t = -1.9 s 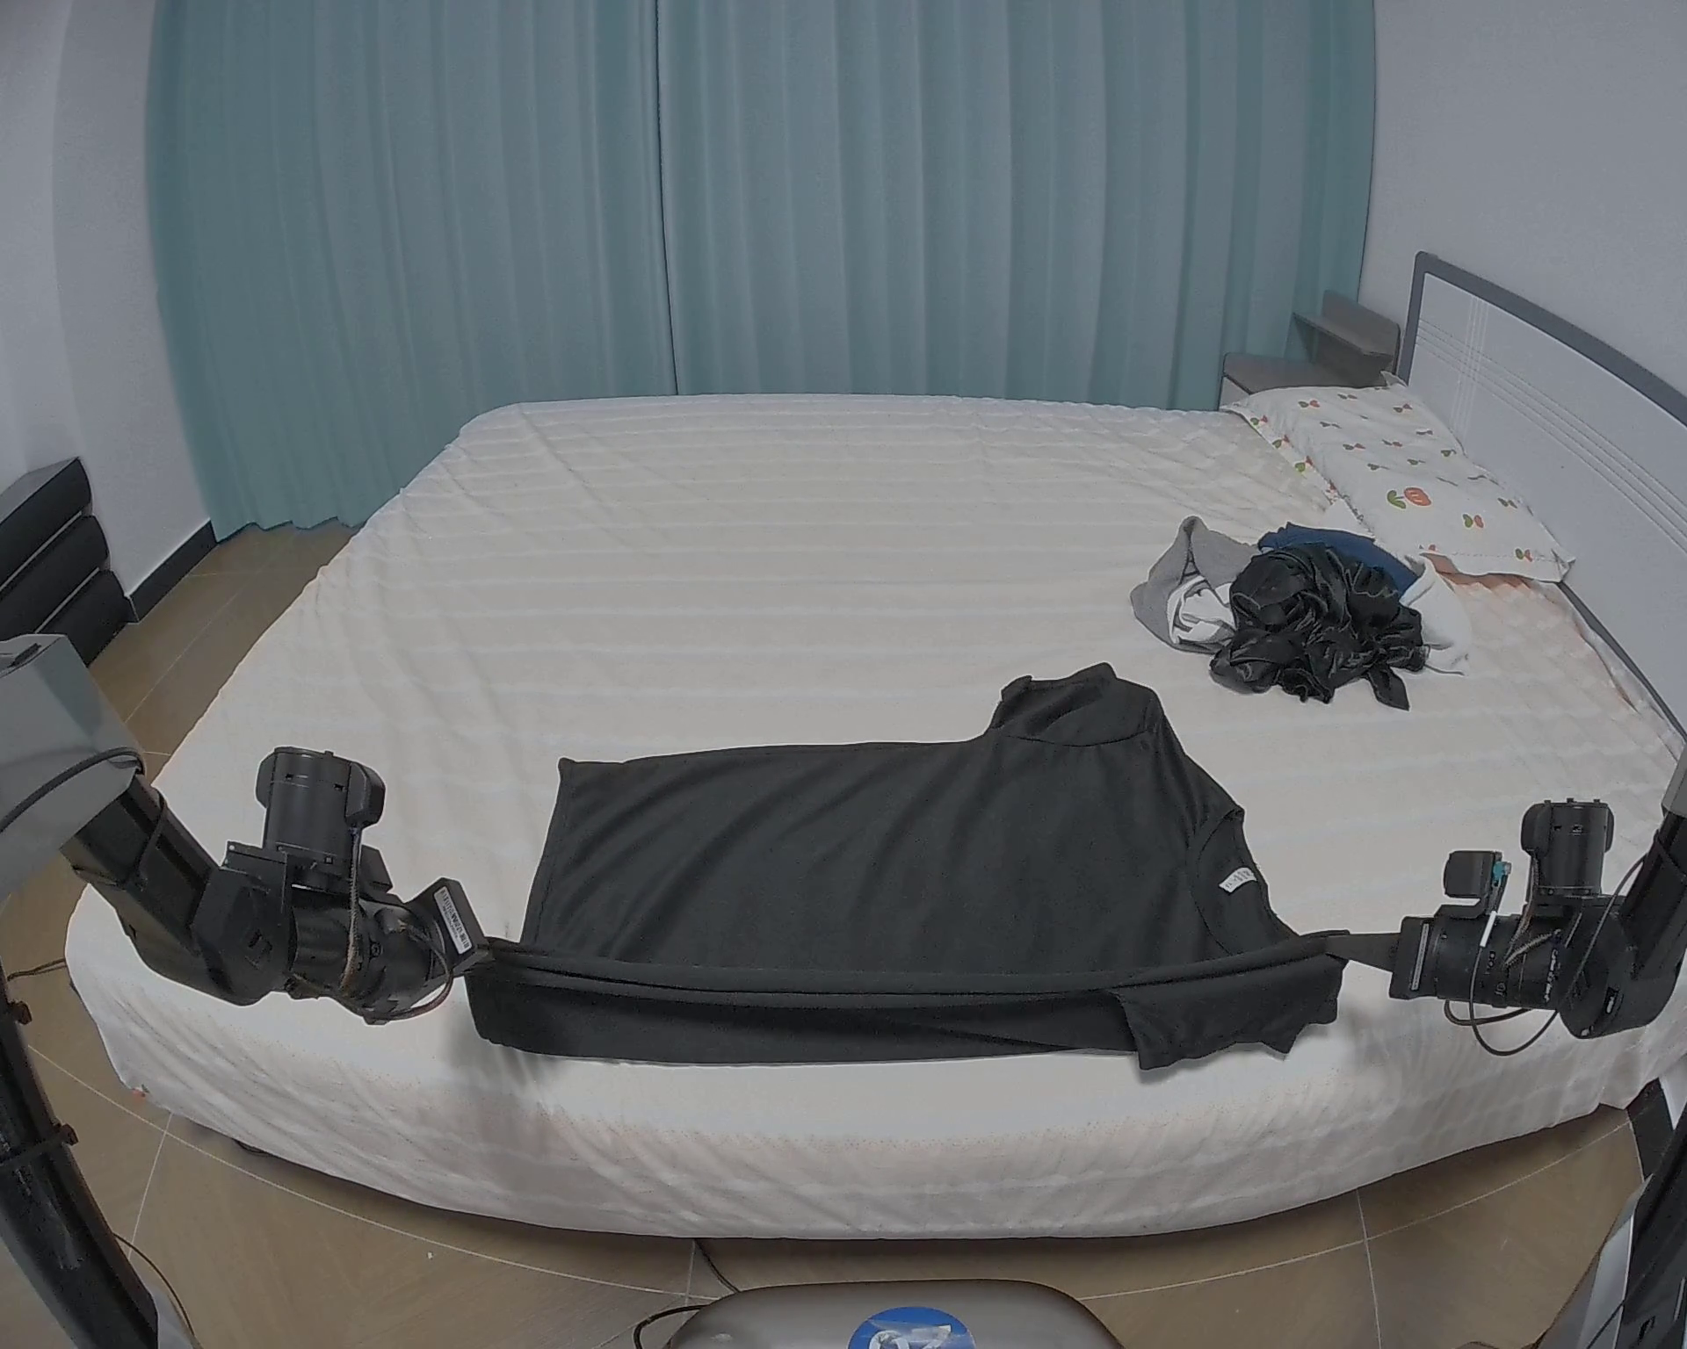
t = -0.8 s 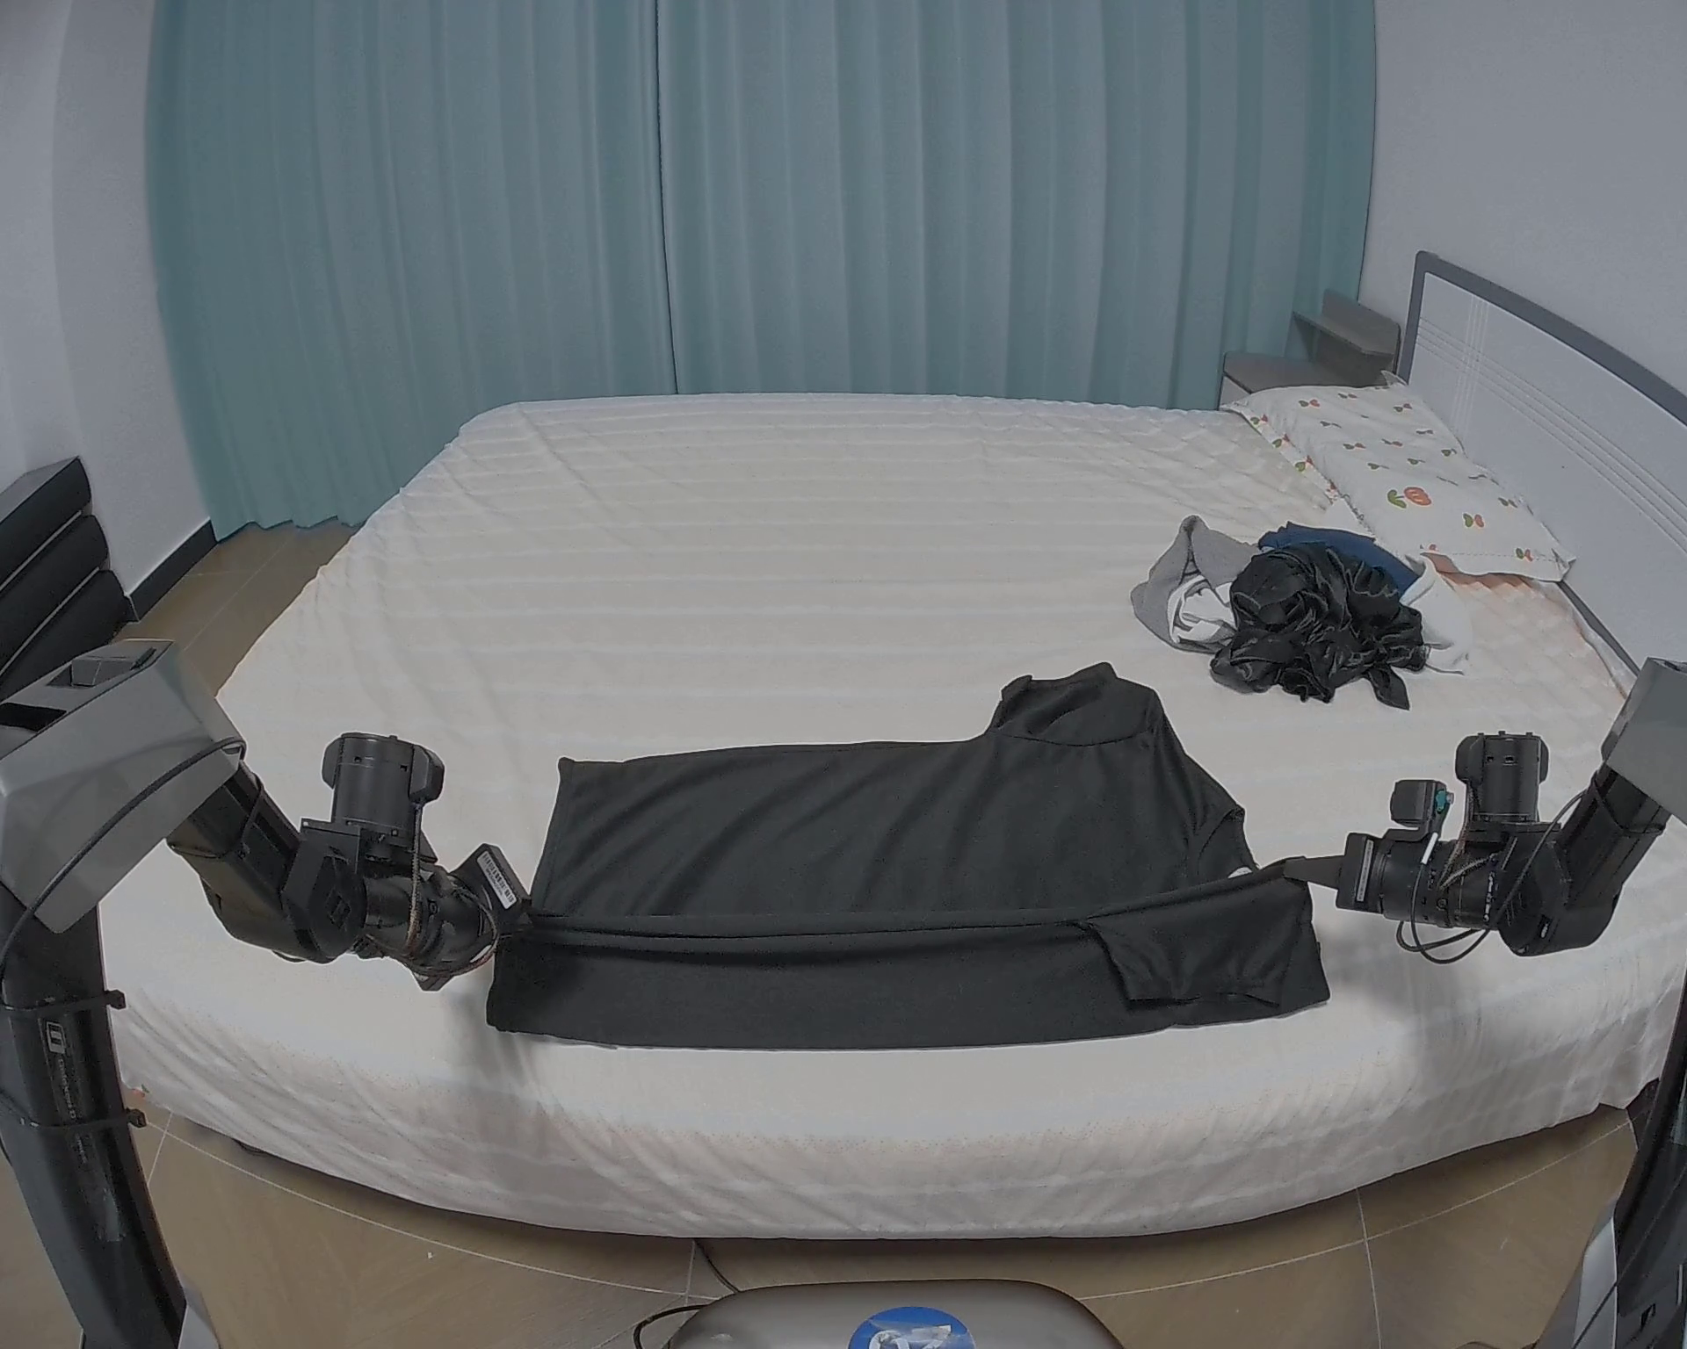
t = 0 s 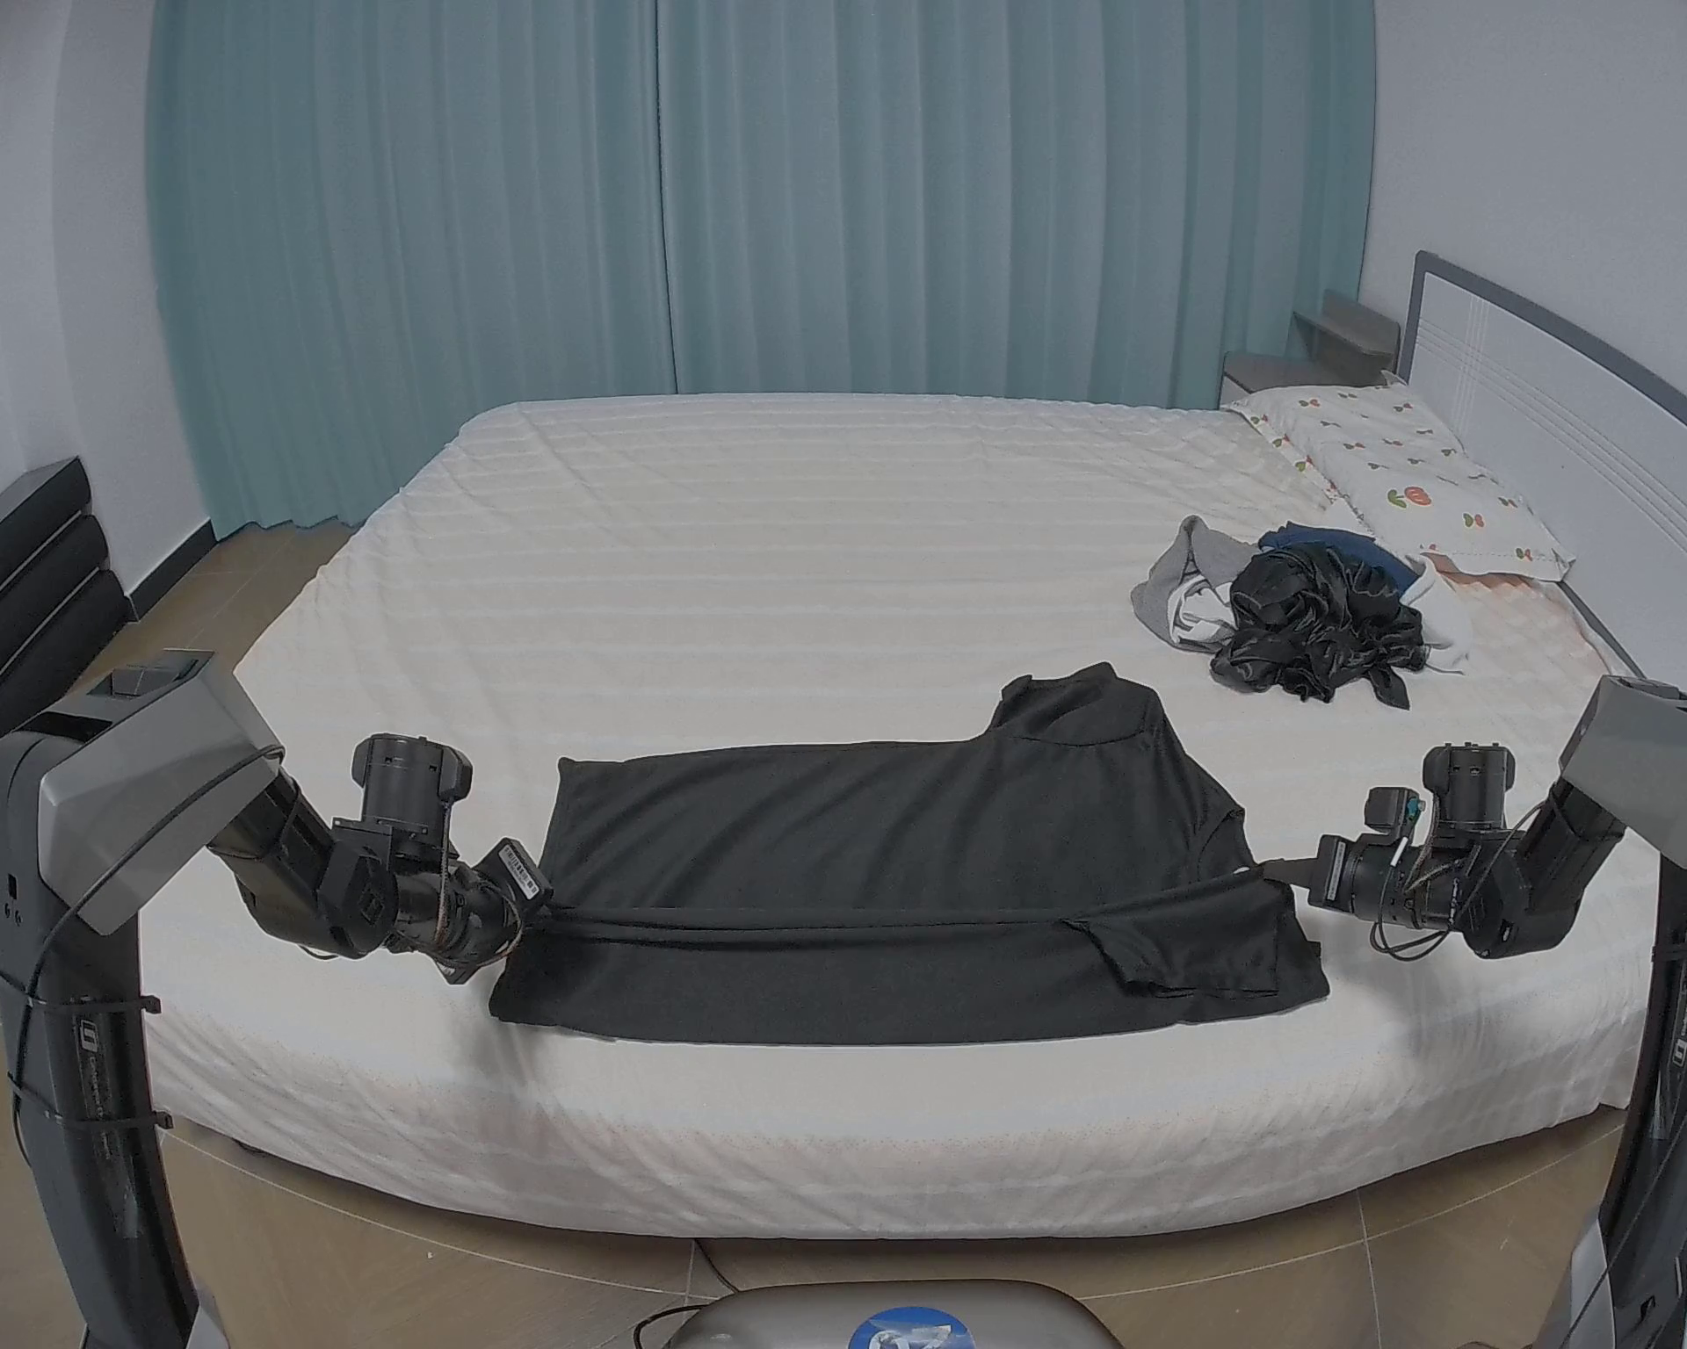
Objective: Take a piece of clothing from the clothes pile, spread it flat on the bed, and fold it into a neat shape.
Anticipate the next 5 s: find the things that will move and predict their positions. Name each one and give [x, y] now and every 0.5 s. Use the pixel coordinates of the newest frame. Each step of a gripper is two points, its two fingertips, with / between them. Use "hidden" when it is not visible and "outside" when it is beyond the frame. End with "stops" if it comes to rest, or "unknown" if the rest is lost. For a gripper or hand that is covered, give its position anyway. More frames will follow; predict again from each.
black T-shirt: [925, 880] [925, 880] [925, 880] [925, 883] [928, 943] [931, 999] stops
robot's left gripper: [538, 917]/[544, 912] [509, 954]/[580, 882] [477, 958]/[544, 875] [454, 916]/[495, 810] [483, 927]/[526, 822] [475, 980]/[541, 883] [538, 1063]/[624, 978] [553, 1092]/[644, 1015] [545, 992]/[612, 897] [512, 1000]/[574, 906] [506, 968]/[579, 892]
robot's right gripper: [1271, 861]/[1275, 862] [1248, 873]/[1283, 884] [1273, 836]/[1329, 878] [1308, 826]/[1356, 899] [1273, 812]/[1323, 881] [1273, 851]/[1323, 919] [1269, 864]/[1321, 929] [1261, 874]/[1314, 939] stops

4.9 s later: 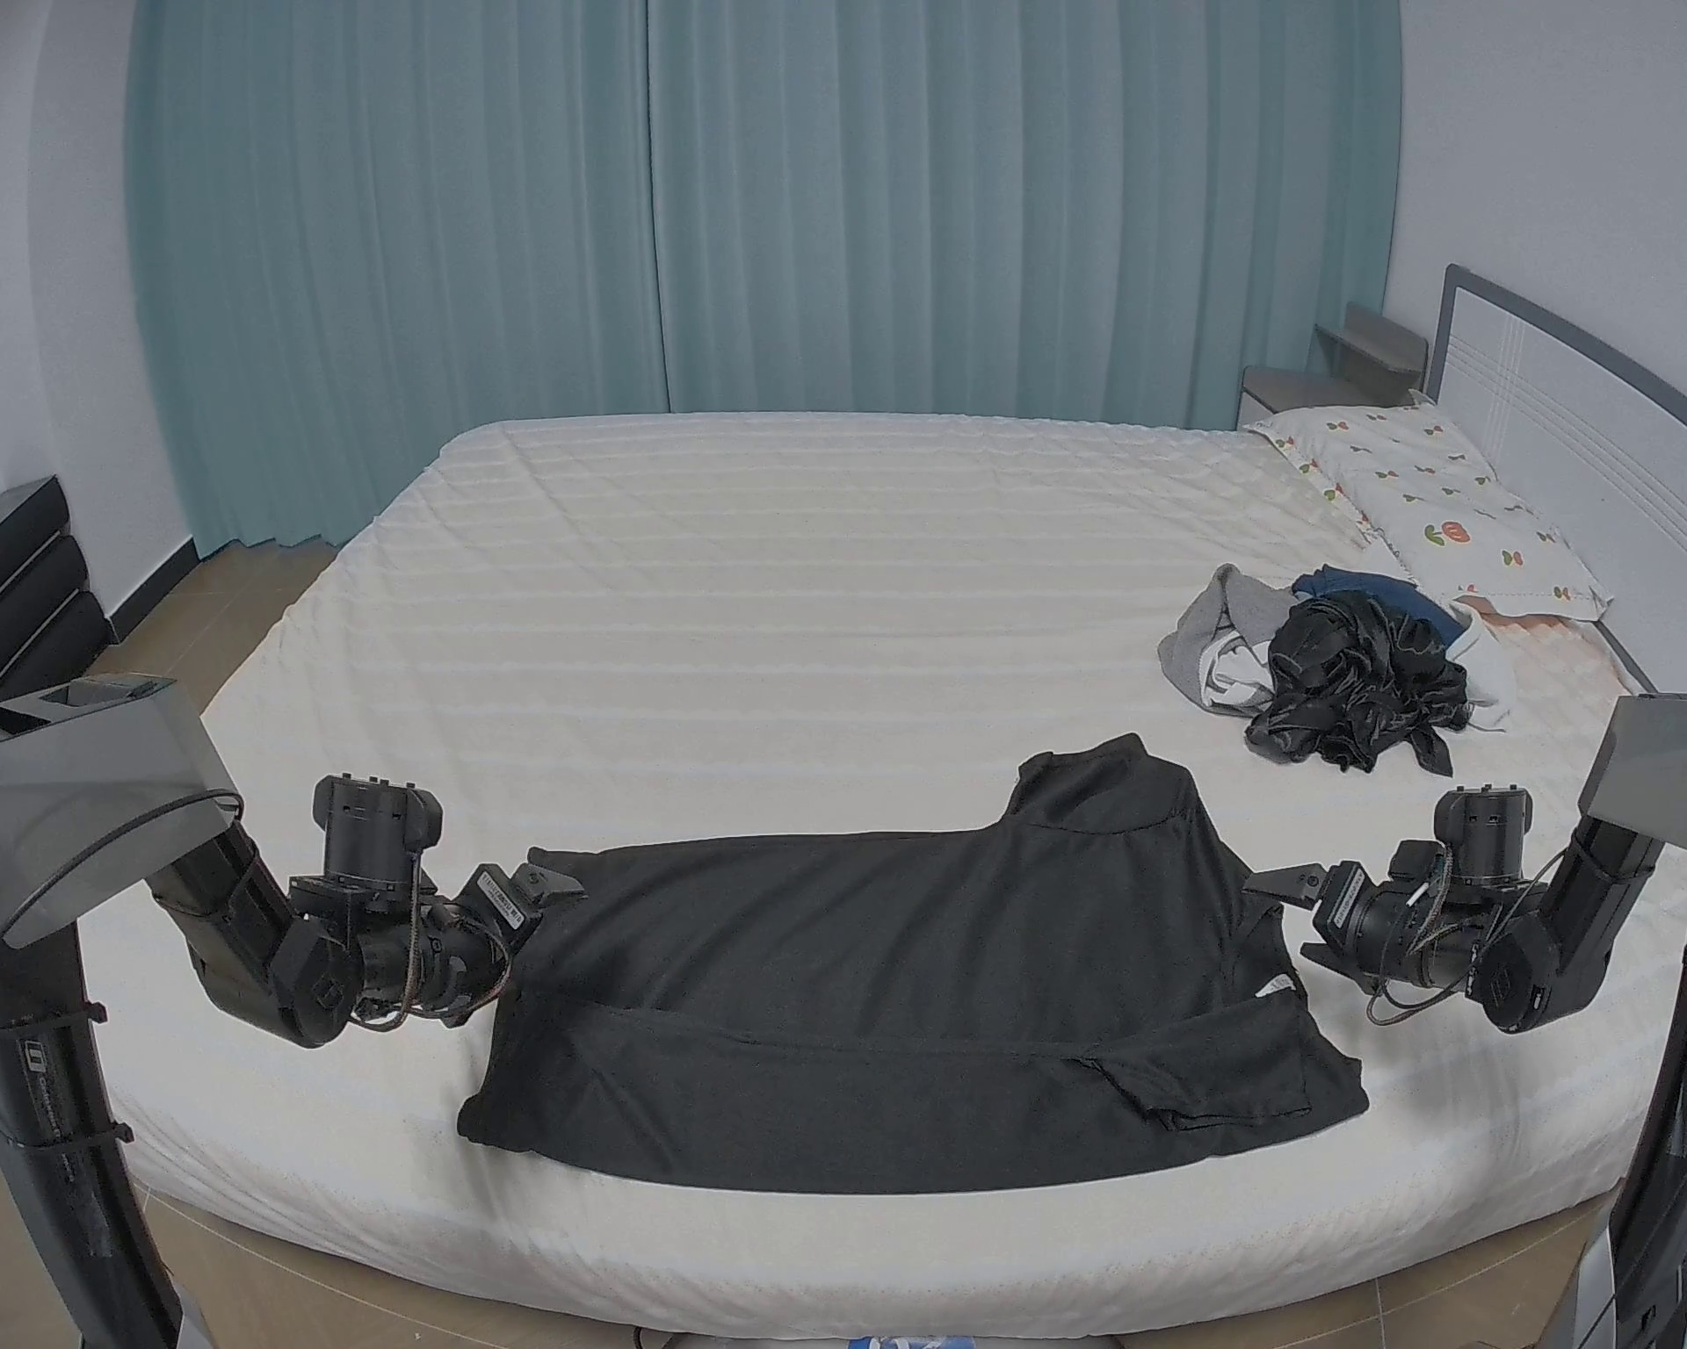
robot's left gripper: [507, 973]/[575, 889] [520, 958]/[594, 897] [534, 999]/[611, 947] [551, 978]/[556, 974] [534, 969]/[538, 966] [519, 999]/[597, 945] [543, 993]/[567, 977] [524, 997]/[528, 994] [504, 986]/[508, 983] stops
robot's right gripper: [1253, 876]/[1307, 940] [1248, 882]/[1302, 945] [1247, 884]/[1301, 947] [1249, 882]/[1303, 945] [1250, 879]/[1304, 942] [1248, 881]/[1302, 944] [1249, 881]/[1303, 945] [1254, 878]/[1307, 942] [1257, 871]/[1311, 933] [1252, 902]/[1313, 945] [1235, 946]/[1296, 978]

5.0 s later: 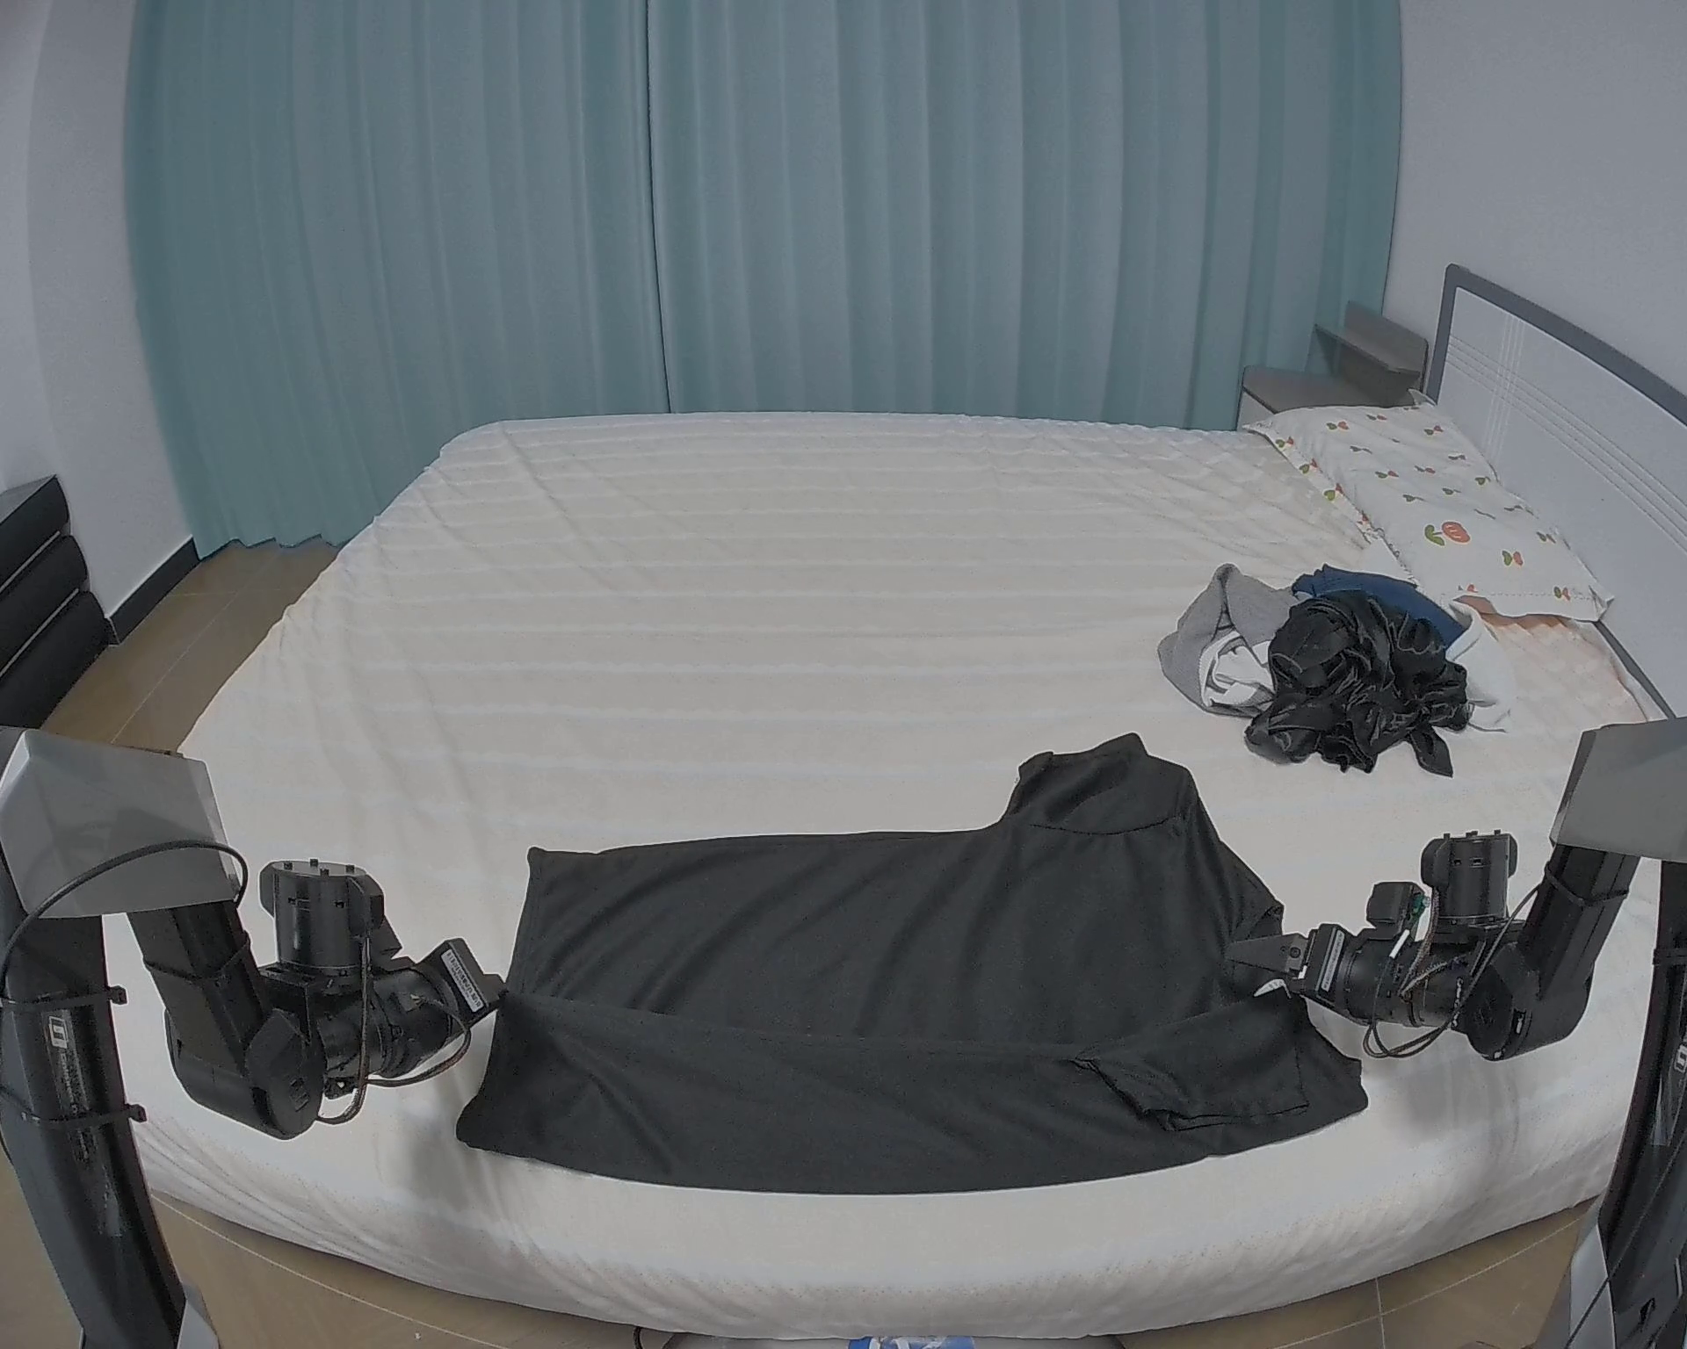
black T-shirt: [931, 993] [931, 993] [931, 993] [931, 990] [931, 988] [931, 988] [931, 988] [929, 981] [926, 956] [925, 951] [906, 951]
robot's left gripper: [495, 984]/[500, 981] [496, 986]/[501, 983] [497, 987]/[501, 984] [496, 990]/[501, 986] [486, 991]/[490, 987] [489, 996]/[493, 993] [470, 1019]/[522, 981] [453, 1029]/[532, 978] [450, 1014]/[529, 962] [456, 1006]/[532, 950] [455, 1000]/[532, 942]
robot's right gripper: [1235, 946]/[1296, 978] [1243, 932]/[1302, 961] [1235, 973]/[1285, 988] [1270, 972]/[1273, 973] [1268, 944]/[1271, 945] [1258, 946]/[1261, 947] [1228, 942]/[1277, 960] [1251, 903]/[1300, 938] stops

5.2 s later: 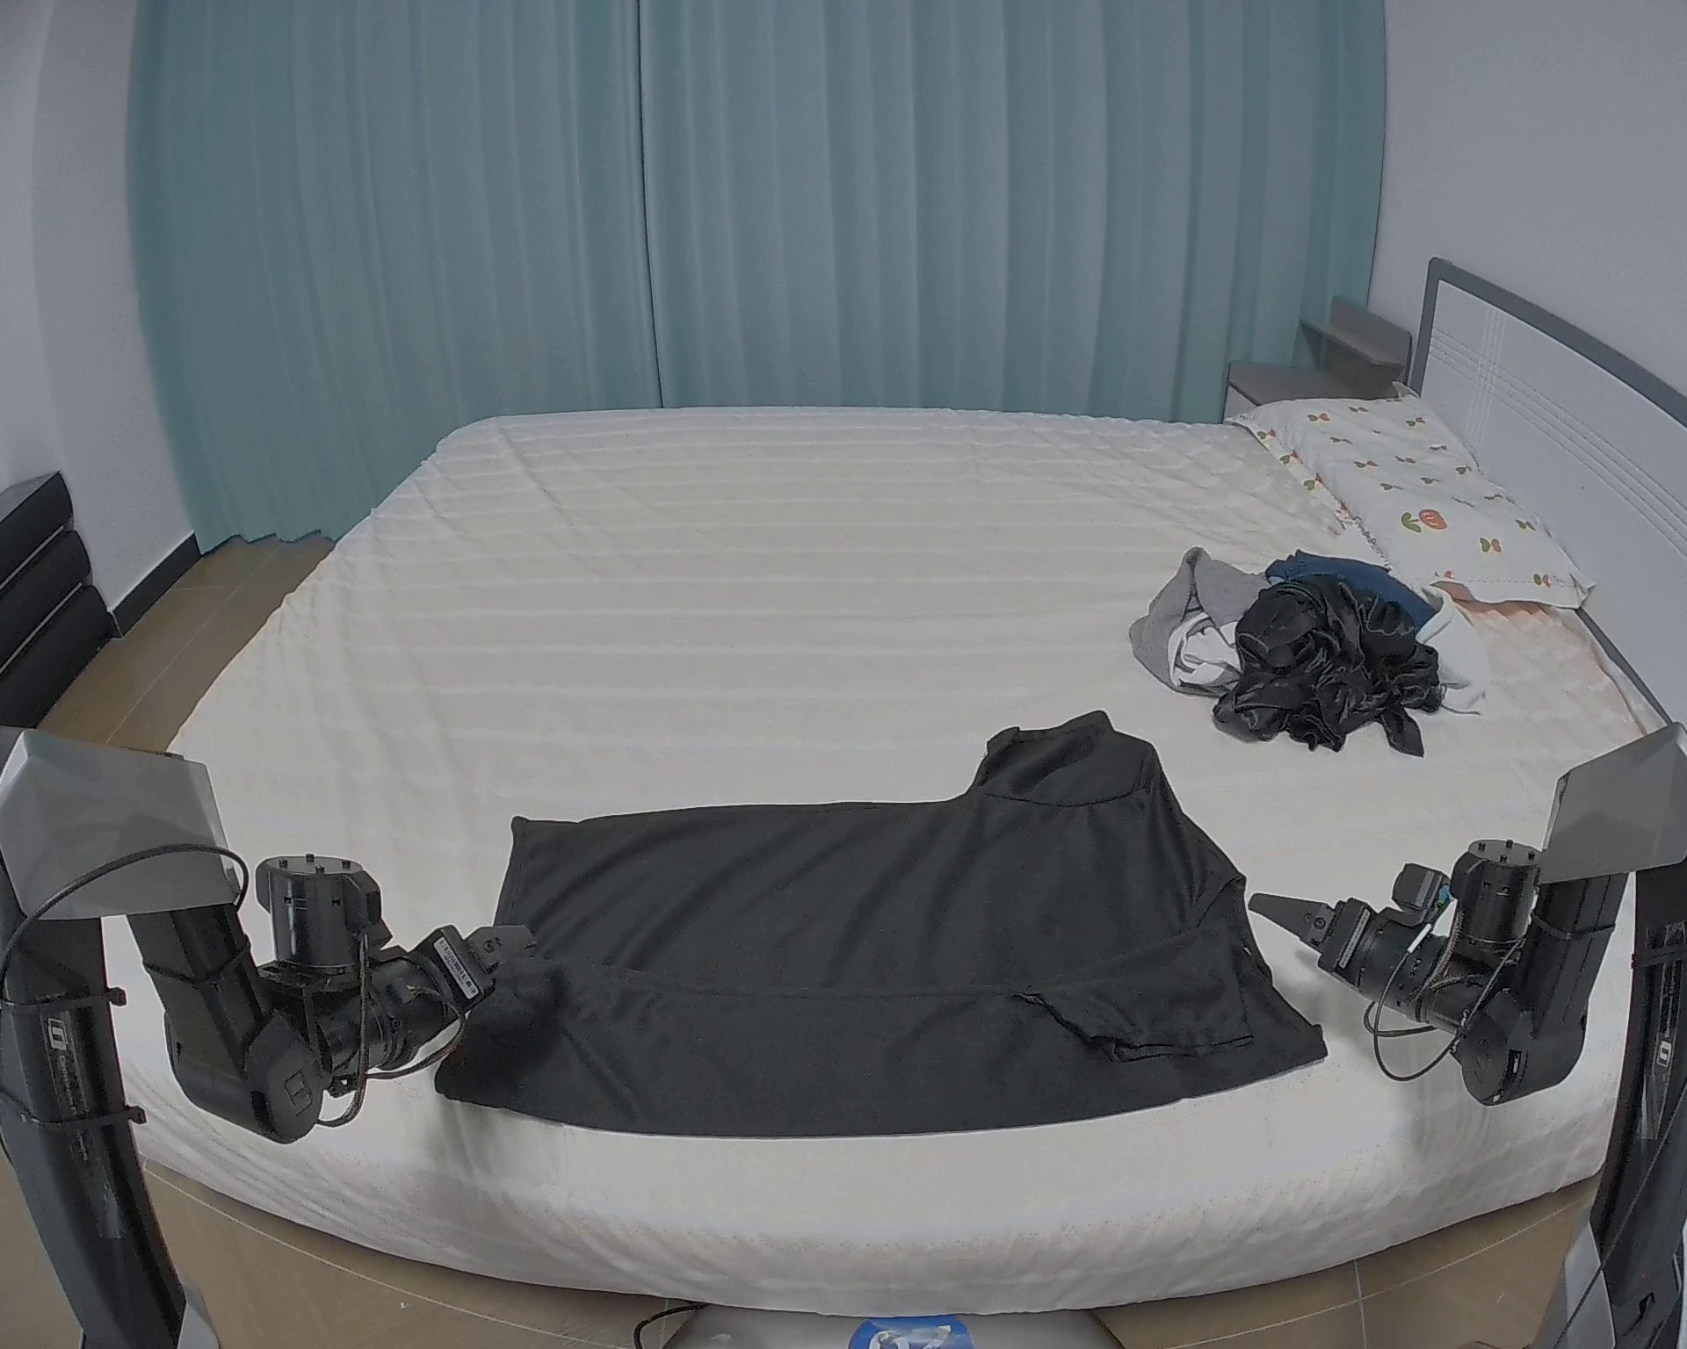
black T-shirt: [896, 951] [894, 993] [894, 992] [894, 988] stops
robot's left gripper: [444, 990]/[520, 929] [437, 938]/[507, 871] [448, 872]/[517, 804] [472, 855]/[545, 801] [489, 864]/[554, 817] [504, 855]/[508, 852] [499, 860]/[502, 856] [503, 863]/[507, 860] [504, 862]/[507, 859] [503, 854]/[507, 851] [481, 820]/[484, 816]
robot's right gripper: [1257, 893]/[1306, 927] [1255, 894]/[1304, 929] [1253, 901]/[1302, 935] [1248, 906]/[1298, 941] [1245, 905]/[1295, 939] [1226, 877]/[1278, 908] [1169, 814]/[1231, 849] [1136, 751]/[1203, 788] [1122, 759]/[1183, 792] [1168, 761]/[1171, 764] [1193, 724]/[1196, 726]

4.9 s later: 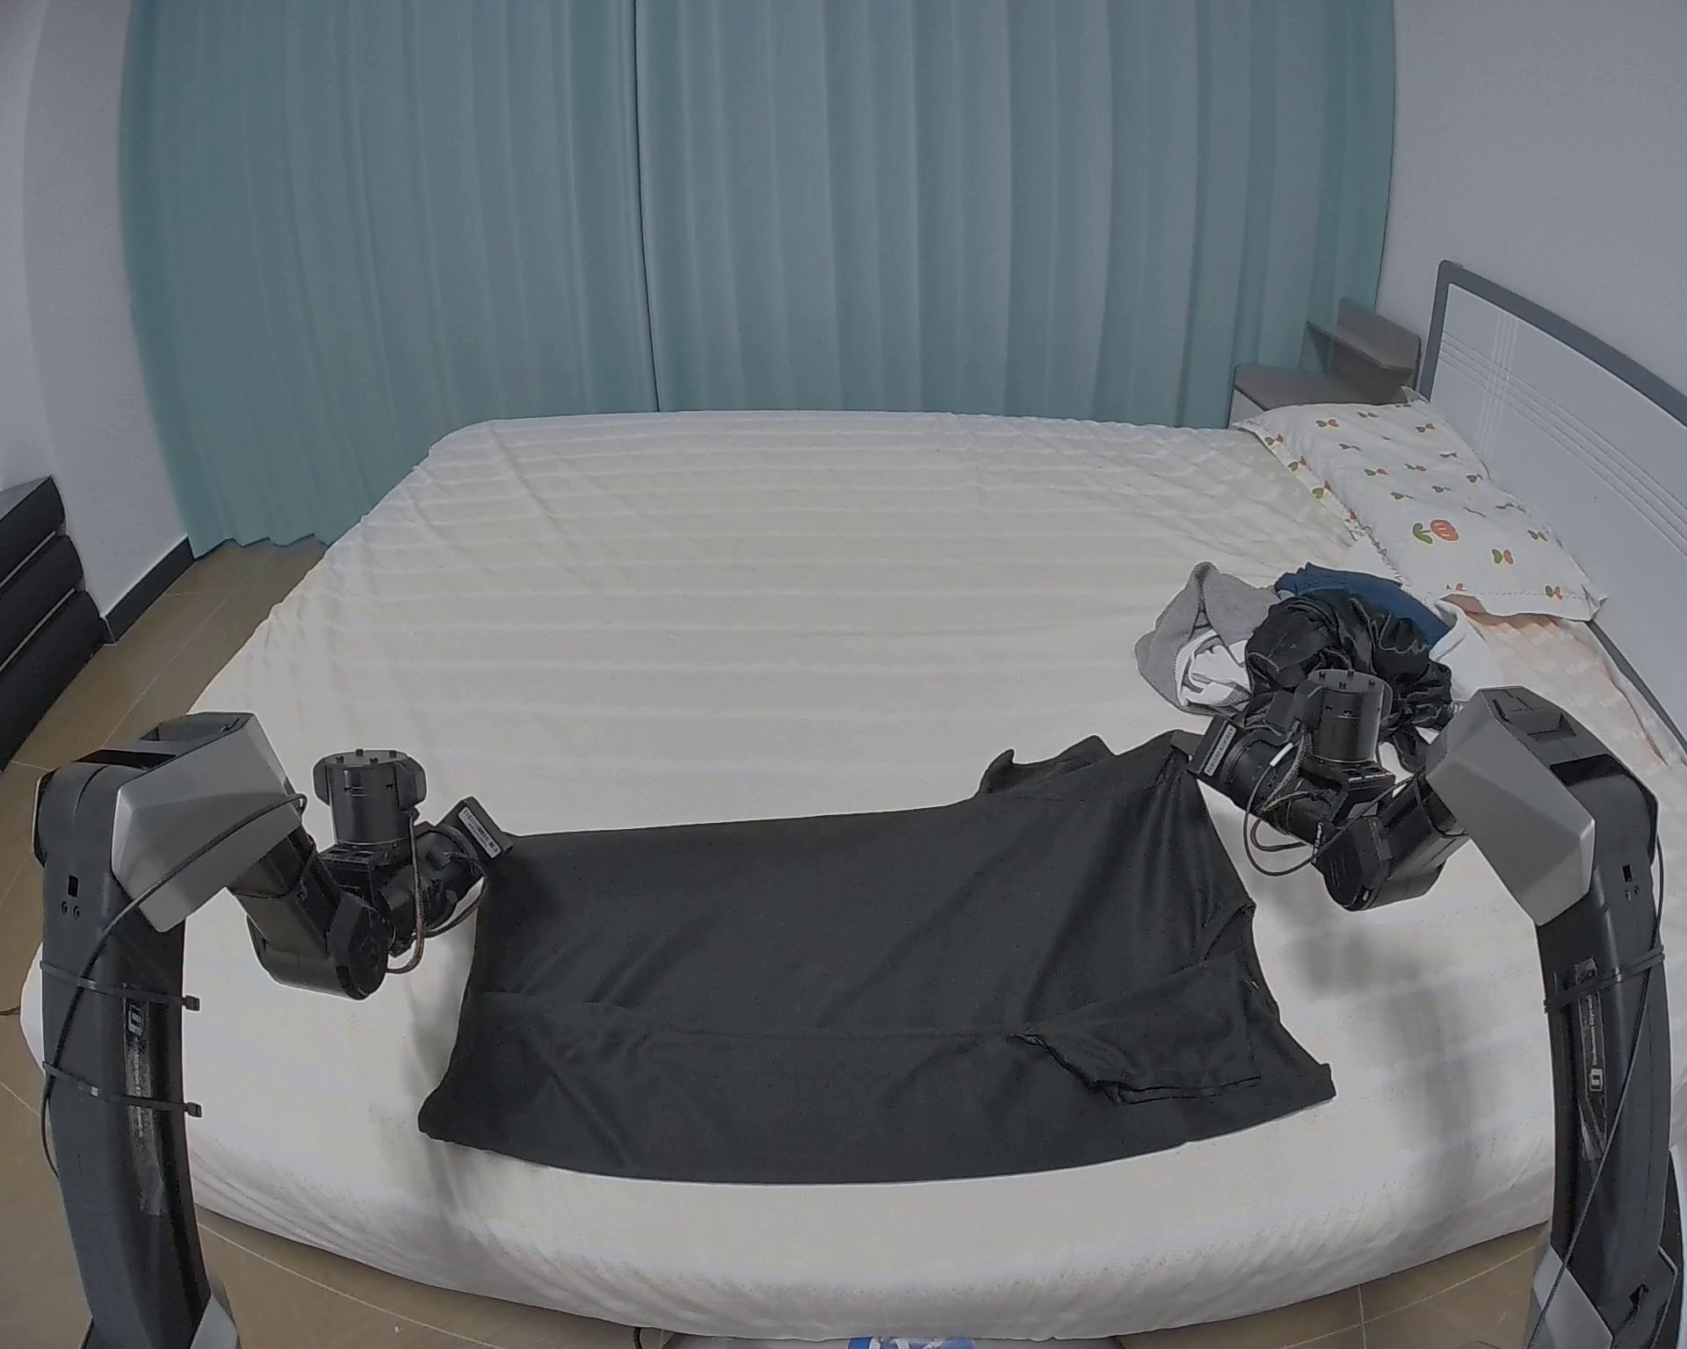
black T-shirt: [891, 977] [880, 970] [875, 975] [873, 986] [873, 992] [875, 993] [878, 996] [879, 1009] [880, 1022] stops
robot's left gripper: [487, 831]/[490, 828] [475, 808]/[478, 805] [471, 811]/[474, 808] [465, 823]/[469, 820] [459, 828]/[463, 825] [470, 825]/[474, 822] [471, 839]/[475, 836] [470, 887]/[475, 886] [466, 948]/[470, 948] [466, 976]/[471, 977] [460, 985]/[485, 991]
robot's right gripper: [1189, 728]/[1192, 730] [1212, 730]/[1215, 732] [1225, 750]/[1229, 753] [1220, 774]/[1223, 777] [1220, 798]/[1223, 801] [1236, 773]/[1239, 775] [1237, 790]/[1240, 793] [1249, 837]/[1253, 839] [1261, 894]/[1265, 896] [1260, 945]/[1263, 946] [1244, 959]/[1264, 962]

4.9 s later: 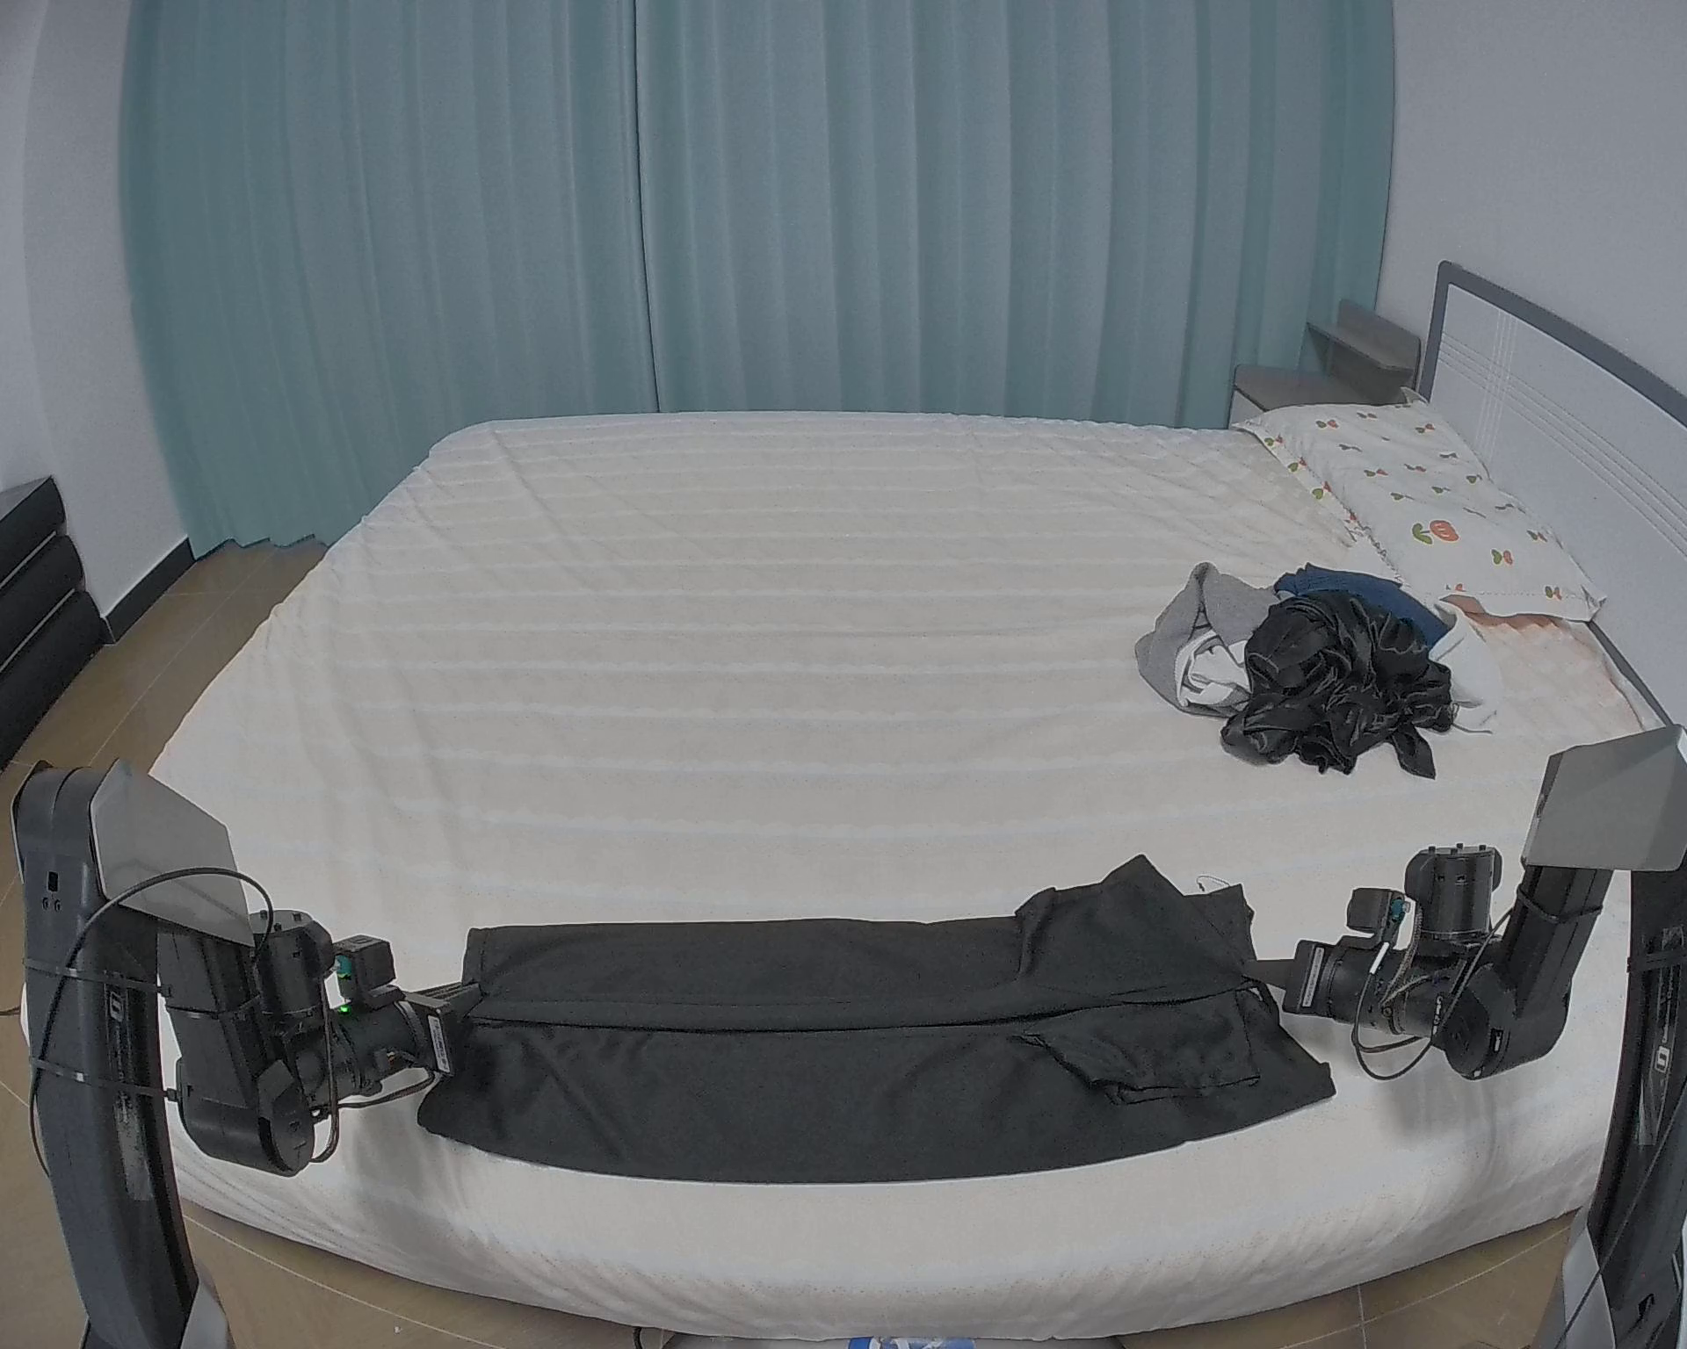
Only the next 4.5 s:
robot's left gripper: [468, 986]/[475, 988] [430, 983]/[516, 1004] [413, 938]/[487, 924] [451, 901]/[509, 837] [471, 898]/[524, 827] [470, 931]/[529, 866] [468, 943]/[529, 883] [477, 918]/[481, 915] stops
robot's right gripper: [1253, 958]/[1258, 959] [1235, 924]/[1299, 941] [1248, 847]/[1296, 899] [1214, 817]/[1259, 876] [1207, 837]/[1252, 899] [1212, 849]/[1256, 912] [1214, 855]/[1259, 918] [1217, 856]/[1261, 919] [1208, 843]/[1252, 905] [1205, 867]/[1232, 903]

